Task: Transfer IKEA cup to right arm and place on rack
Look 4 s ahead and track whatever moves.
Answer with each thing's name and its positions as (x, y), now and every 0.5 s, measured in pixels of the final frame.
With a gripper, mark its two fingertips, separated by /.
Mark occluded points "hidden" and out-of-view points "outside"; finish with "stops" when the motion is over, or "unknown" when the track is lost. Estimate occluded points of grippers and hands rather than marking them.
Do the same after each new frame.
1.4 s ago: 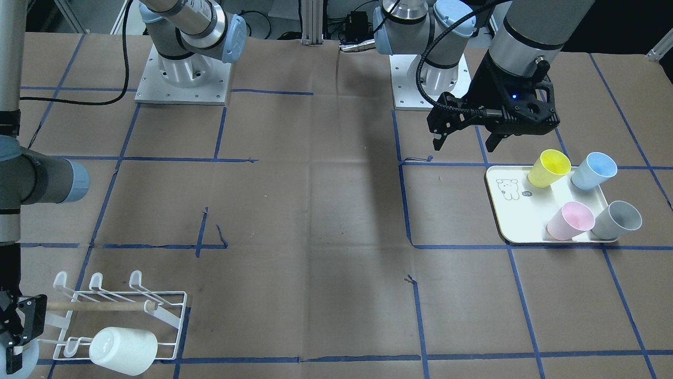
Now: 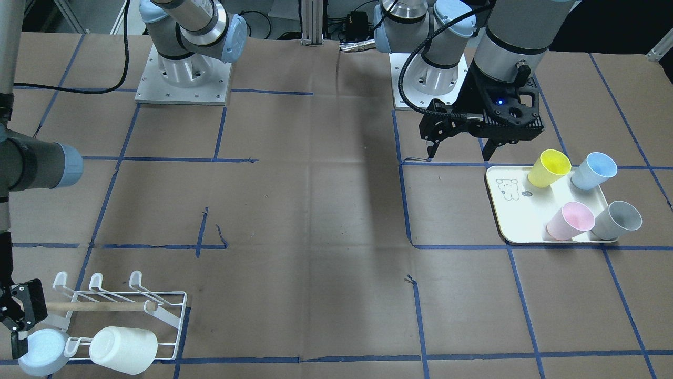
robot's right gripper: (19, 355)/outside (29, 311)/outside (118, 233)/(62, 236) (172, 171)/(118, 172) (187, 114)/(134, 114) stops

